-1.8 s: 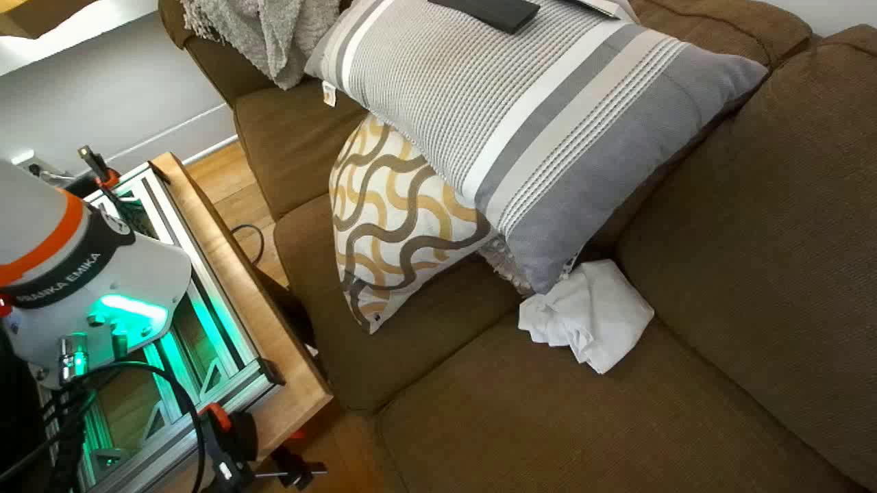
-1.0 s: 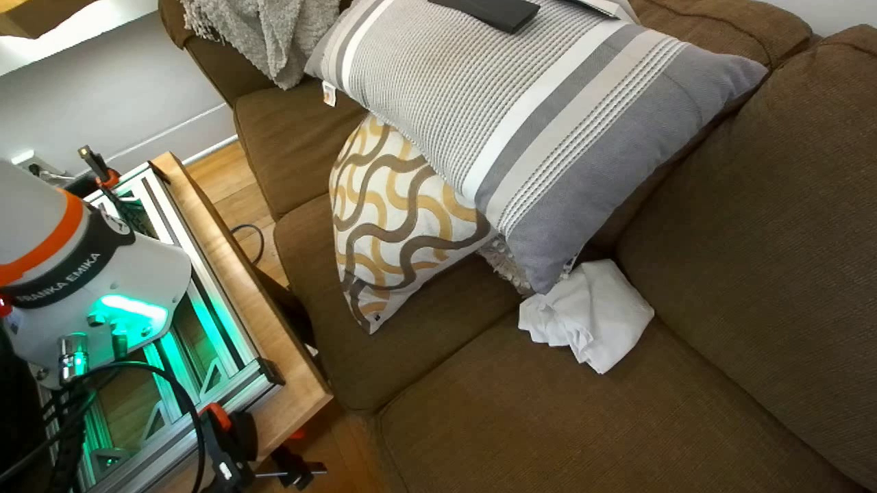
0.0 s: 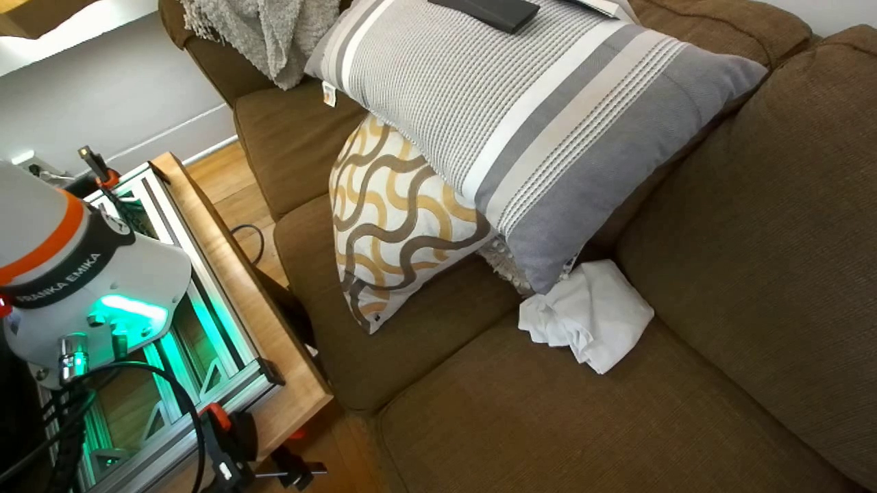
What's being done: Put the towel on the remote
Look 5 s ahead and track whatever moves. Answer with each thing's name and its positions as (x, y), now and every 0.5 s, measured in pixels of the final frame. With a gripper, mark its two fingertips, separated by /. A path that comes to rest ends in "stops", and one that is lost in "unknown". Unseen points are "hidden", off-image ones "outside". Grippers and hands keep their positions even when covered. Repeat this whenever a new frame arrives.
gripper: outside (348, 106)/(302, 75) (349, 109)/(303, 77) (367, 159)/(324, 110) (386, 345)/(356, 270) (417, 441)/(395, 365) (443, 446)/(418, 373) (455, 393)/(428, 331) (476, 393)/(447, 333) (516, 405)/(486, 345) (543, 420)/(511, 368)

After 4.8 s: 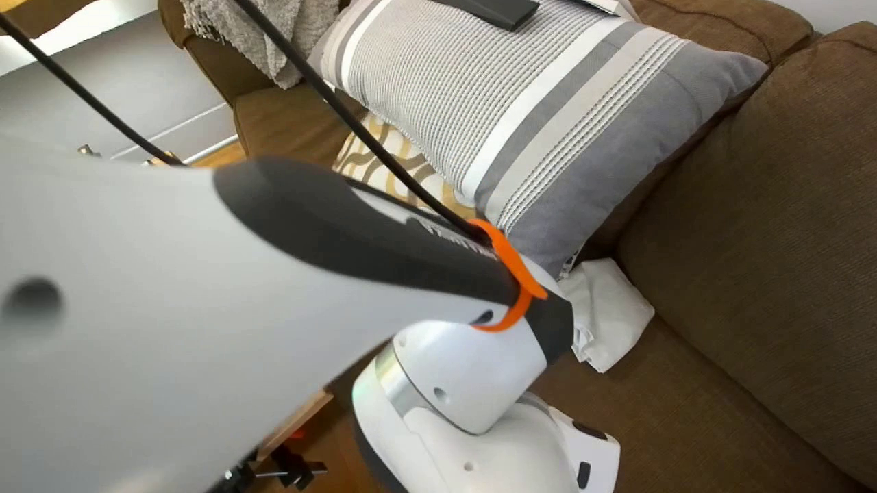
white towel: (588, 314) (588, 314) (588, 314) (588, 314) (588, 314) (588, 314) (589, 314) (606, 340) (640, 393) (673, 447) (686, 445)
gripper: (531, 422)/(500, 366) (557, 415)/(524, 366) (578, 404)/(544, 356) (608, 381)/(575, 338) (597, 369)/(570, 330) (582, 350)/(567, 326) (575, 336)/(573, 333) (581, 343)/(579, 340) (608, 420)/(604, 417) (646, 447)/(641, 442) (655, 426)/(649, 422)

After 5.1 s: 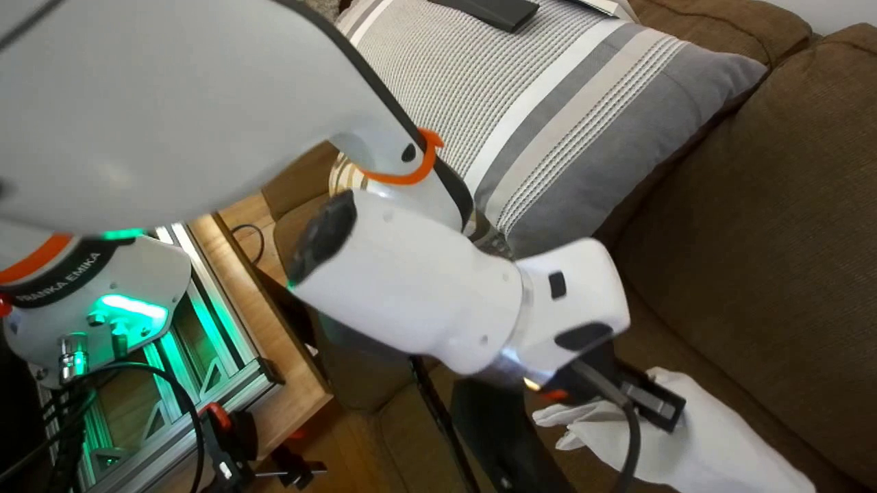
white towel: (688, 442) (735, 296) (769, 157) (725, 76) (694, 66) (615, 41) hidden hidden hidden hidden hidden
gripper: (671, 406)/(665, 402) (802, 227)/(791, 229) outside outside outside outside outside outside outside outside outside

